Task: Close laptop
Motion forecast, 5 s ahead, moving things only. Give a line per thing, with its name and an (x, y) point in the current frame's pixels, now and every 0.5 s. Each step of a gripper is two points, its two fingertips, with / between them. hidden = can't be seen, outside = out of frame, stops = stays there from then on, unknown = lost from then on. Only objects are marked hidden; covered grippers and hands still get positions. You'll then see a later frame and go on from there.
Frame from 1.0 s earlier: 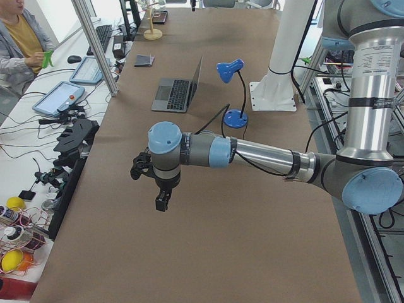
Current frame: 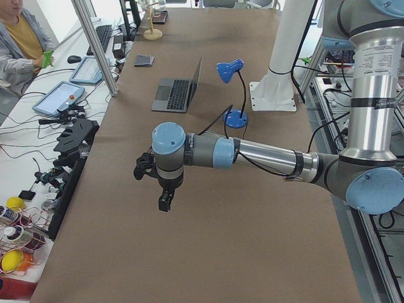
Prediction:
left gripper: (163, 211)/(165, 210) (168, 212)/(169, 210) (172, 201)/(173, 199) (180, 162)/(181, 161) (189, 124)/(189, 123) (194, 113)/(195, 112) (200, 101)/(201, 101) (205, 91)/(206, 91) (201, 90)/(202, 88) (197, 87)/(198, 86) (193, 84)/(194, 83)
right gripper: (193, 11)/(194, 11) (193, 11)/(194, 11) (195, 14)/(195, 14) (200, 25)/(201, 24) (205, 35)/(206, 35) (208, 40)/(209, 39) (211, 45)/(212, 44) (214, 49)/(214, 48) (210, 50)/(211, 49) (207, 49)/(207, 49) (203, 49)/(203, 48)

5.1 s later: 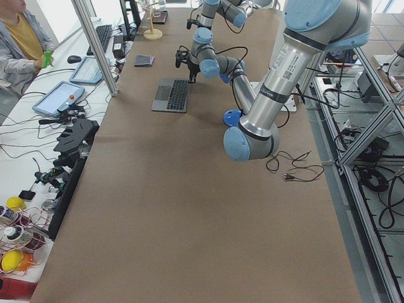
green-handled grabber stick: (67, 40) (67, 40) (67, 40) (67, 40) (67, 40) (67, 40) (67, 40) (67, 40) (67, 40) (64, 38) (51, 30)
left gripper: (191, 83)/(193, 83) (180, 89)/(181, 88) (169, 94)/(170, 93) (159, 99)/(160, 98) (158, 99)/(159, 98) (158, 105)/(159, 103) (169, 139)/(170, 138) (180, 174)/(181, 172) (190, 205)/(191, 203) (195, 223)/(196, 221) (191, 220)/(192, 218)
right gripper: (201, 49)/(202, 48) (190, 54)/(191, 53) (179, 59)/(180, 59) (170, 64)/(170, 63) (168, 66)/(168, 66) (167, 65)/(168, 65) (176, 45)/(176, 44) (184, 25)/(185, 24) (191, 10)/(191, 9) outside outside

